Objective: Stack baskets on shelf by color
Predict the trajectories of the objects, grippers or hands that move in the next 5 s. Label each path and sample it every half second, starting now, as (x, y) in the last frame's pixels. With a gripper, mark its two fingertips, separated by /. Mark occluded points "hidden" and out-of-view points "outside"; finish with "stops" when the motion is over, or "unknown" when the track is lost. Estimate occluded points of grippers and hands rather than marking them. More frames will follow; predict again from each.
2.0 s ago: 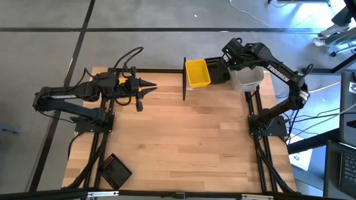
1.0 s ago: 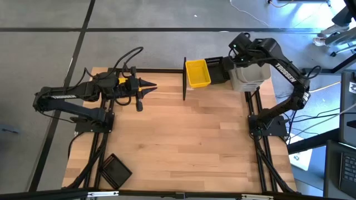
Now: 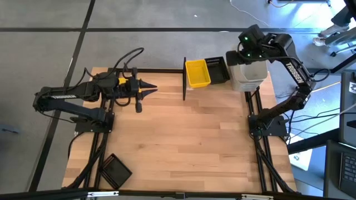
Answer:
translucent white bin: (249, 63) (250, 62) (251, 62) (252, 63) (252, 64) (252, 64) (251, 64) (251, 65) (251, 65) (251, 65) (253, 72)
robot's right gripper: (236, 60)/(236, 60) (236, 60)/(236, 60) (241, 59)/(241, 59) (239, 64)/(239, 64) (241, 63)/(241, 63) (241, 63)/(241, 63) (238, 64)/(238, 64) (238, 64)/(238, 64) (238, 59)/(238, 59) (236, 66)/(236, 66) (245, 72)/(245, 72)

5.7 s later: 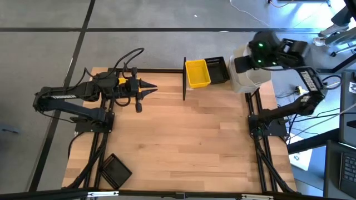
translucent white bin: (252, 64) (252, 65) (252, 65) (252, 65) (251, 66) (250, 66) (248, 68) (247, 69) stops
robot's right gripper: (241, 64)/(241, 64) (239, 61)/(239, 61) (237, 60)/(237, 60) (239, 66)/(239, 66) (239, 67)/(239, 67) (238, 67)/(238, 67) (235, 68)/(235, 68) (232, 69)/(232, 69) (230, 71)/(233, 70) (231, 67)/(235, 67) (240, 47)/(244, 46)

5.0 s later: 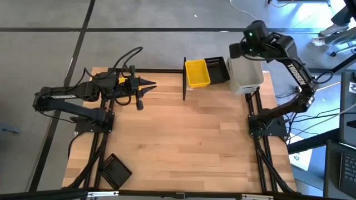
robot's left gripper: (156, 83)/(157, 85) (156, 83)/(157, 85) (156, 83)/(157, 85) (155, 80)/(156, 82) (141, 86)/(143, 87) (135, 90)/(137, 90) (137, 91)/(139, 91) (140, 91)/(142, 91) (140, 90)/(142, 90) (139, 91)/(140, 92) (141, 95)/(141, 95)
robot's right gripper: (240, 47)/(244, 46) (238, 47)/(242, 46) (237, 46)/(241, 45) (220, 75)/(222, 71) (216, 99)/(216, 95) (229, 98)/(228, 94) (233, 95)/(232, 90) (230, 98)/(230, 94) stops

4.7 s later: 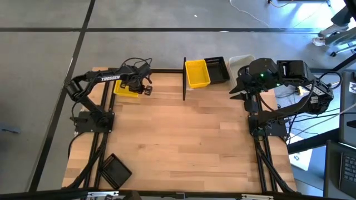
yellow basket: (127, 87) (137, 81) (160, 64) (188, 60) (198, 63) (197, 65) (195, 65) (194, 64) (194, 64) (196, 70) (197, 73)
robot's left gripper: (139, 92)/(140, 92) (143, 93)/(143, 93) (160, 75)/(160, 75) (188, 71)/(188, 71) (196, 80)/(196, 80) (195, 81)/(195, 81) (192, 81)/(192, 81) (191, 78)/(191, 78) (191, 79)/(191, 79) (193, 82)/(193, 83) (193, 82)/(194, 83)
robot's right gripper: (230, 99)/(230, 94) (230, 99)/(230, 94) (235, 91)/(235, 86) (236, 87)/(237, 83) stops

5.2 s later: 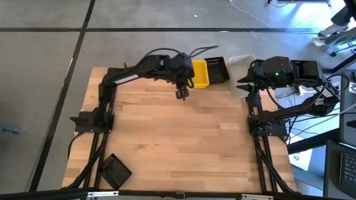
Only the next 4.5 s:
robot's left gripper: (188, 80)/(189, 82) (166, 99)/(167, 100) (161, 126)/(162, 127) (139, 156)/(141, 156) (128, 174)/(130, 175) (127, 178)/(129, 178) (129, 179)/(130, 179) (129, 178)/(130, 179) (130, 177)/(131, 178) (127, 178)/(128, 179)
robot's right gripper: (236, 87)/(237, 83) (236, 88)/(237, 83) (237, 98)/(236, 93) stops

